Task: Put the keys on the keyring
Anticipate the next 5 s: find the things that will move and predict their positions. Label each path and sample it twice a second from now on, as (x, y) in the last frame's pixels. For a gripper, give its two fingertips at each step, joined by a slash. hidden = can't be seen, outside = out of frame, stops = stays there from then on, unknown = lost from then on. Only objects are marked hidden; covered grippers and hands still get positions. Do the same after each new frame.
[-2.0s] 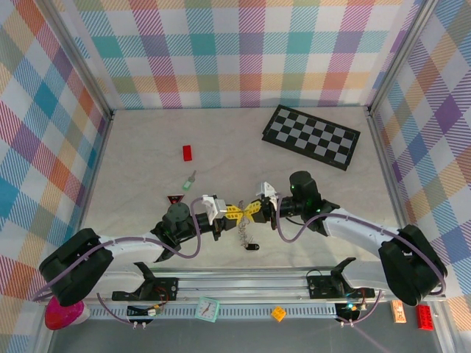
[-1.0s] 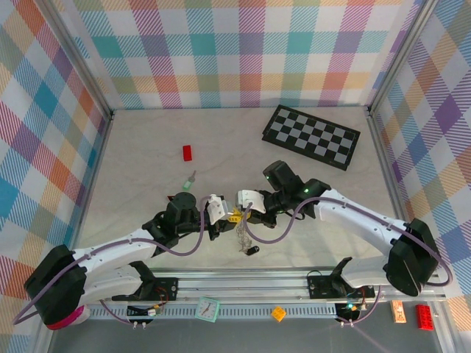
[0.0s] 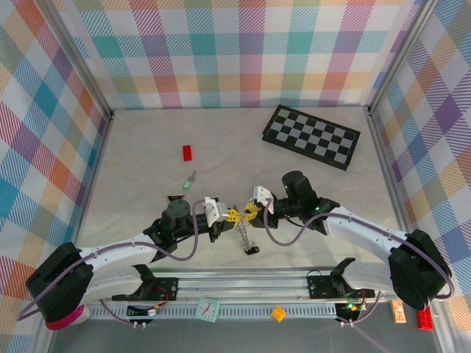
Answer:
large metal keyring: (241, 227) (242, 225) (242, 225) (240, 229) (241, 228) (240, 227) (240, 225) (239, 229) (238, 227) (223, 216) (196, 205)
key with black tag: (252, 249) (251, 249) (250, 249) (251, 252) (251, 251) (251, 251) (250, 250) (251, 251) (251, 251) (235, 238) (204, 220)
robot's left gripper: (240, 217)/(240, 217) (240, 215)/(241, 216) (240, 217)/(240, 219) (239, 221)/(239, 222) (239, 221)/(239, 221) (239, 217)/(239, 217) (239, 218)/(239, 218) (239, 218)/(240, 221) (239, 219)/(239, 219) (226, 207)/(226, 207) (186, 192)/(186, 192)
robot's right gripper: (244, 219)/(245, 212) (243, 217)/(243, 216) (244, 218)/(244, 218) (242, 221)/(242, 221) (241, 222)/(241, 219) (244, 221)/(244, 215) (242, 218)/(242, 215) (241, 220)/(241, 220) (245, 218)/(245, 208) (245, 187)/(253, 180) (211, 176)/(218, 173)

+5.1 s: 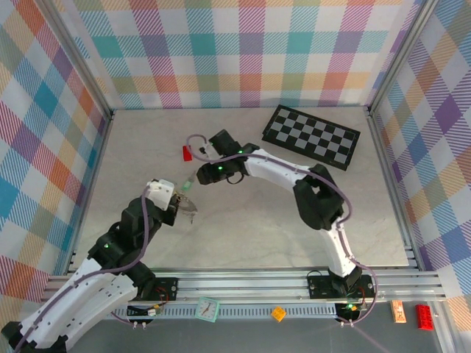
large metal keyring: (186, 204) (168, 195) (163, 196) (176, 203) (202, 209) (216, 214) (222, 219) stops
key with black tag: (192, 215) (181, 205) (173, 212) (182, 216) (212, 223) (229, 230) (235, 237) stops
key with green tag: (189, 181) (189, 181) (193, 188) (223, 204) (247, 216) (253, 219) stops
robot's left gripper: (172, 190)/(172, 190) (149, 187)/(149, 187) (146, 188)/(146, 188) (158, 189)/(158, 189) (192, 194)/(192, 194) (215, 206)/(215, 206) (221, 212)/(221, 212) stops
robot's right gripper: (200, 180)/(209, 176) (180, 181)/(190, 174) (183, 184)/(191, 178) (218, 199)/(224, 194) (250, 214)/(257, 209) (254, 209)/(263, 204) (252, 210)/(259, 207) (254, 213)/(258, 211) stops

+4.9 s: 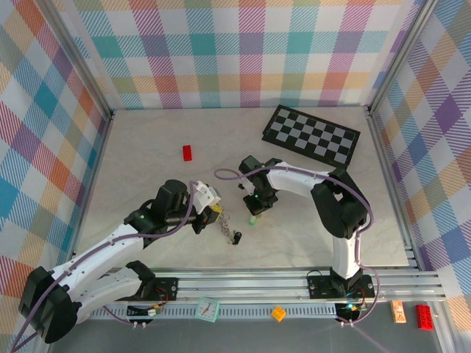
key with green tag: (254, 218) hidden (258, 213) (261, 221) (261, 219) (261, 218) (261, 218) (261, 218) (257, 211) (252, 206) (246, 208)
robot's left gripper: (221, 211)/(221, 211) (222, 212)/(222, 212) (223, 211)/(223, 211) (223, 211)/(223, 211) (223, 211)/(223, 211) (223, 212)/(223, 212) (223, 212)/(223, 212) (223, 212)/(223, 212) (223, 211)/(223, 211) (228, 210)/(228, 210) (231, 212)/(231, 212)
robot's right gripper: (256, 213)/(256, 213) (257, 200)/(257, 200) (258, 209)/(258, 209) (264, 218)/(264, 218) (262, 216)/(264, 215) (262, 216)/(265, 215) (263, 216)/(264, 216) (264, 215)/(264, 215) (261, 199)/(261, 199) (249, 204)/(249, 204) (239, 209)/(239, 209)

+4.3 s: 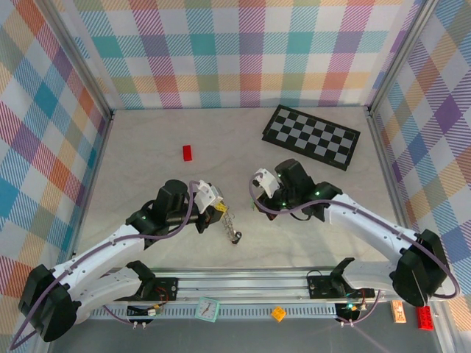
key with green tag: (255, 205) (248, 207) (242, 209) (236, 210) (236, 210) hidden (233, 213) stops
robot's right gripper: (255, 203)/(255, 203) (241, 207)/(241, 207) (237, 211)/(237, 211) (236, 210)/(236, 210) (235, 209)/(235, 209) (236, 206)/(236, 206) (234, 209)/(234, 209) (234, 208)/(236, 207) (242, 203)/(245, 197) (240, 219)/(241, 210) (240, 218)/(241, 208)

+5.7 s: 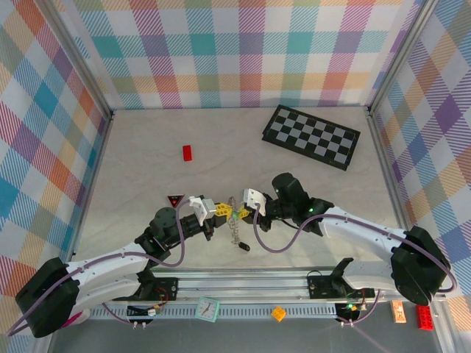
key with black tag: (243, 246) (242, 249) (235, 247) (238, 248) (244, 249) (247, 255) (241, 254) (239, 251) (243, 249) (239, 246) (237, 252)
key with green tag: (235, 214) (237, 218) (238, 221) (237, 222) (243, 221) hidden (243, 218) stops
robot's left gripper: (232, 209)/(232, 209) (232, 210)/(232, 210) (235, 214)/(235, 214) (236, 216)/(236, 216) (233, 205)/(236, 213) (235, 211)/(237, 217) (238, 217)/(238, 217) stops
robot's right gripper: (238, 216)/(238, 215) (240, 221)/(240, 214) (240, 218)/(240, 212) (237, 217)/(237, 214) (241, 214)/(241, 213) (242, 216)/(242, 216) (241, 218)/(241, 211) (244, 216)/(247, 208) (242, 215)/(243, 212) (242, 215)/(242, 215) (244, 219)/(246, 212)

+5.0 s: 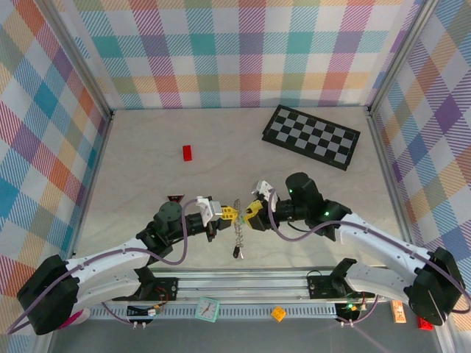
key with black tag: (237, 252) (238, 253) (237, 254) (240, 250) (266, 250) (257, 260) (245, 253) (245, 250) (252, 252) (233, 251) (234, 253)

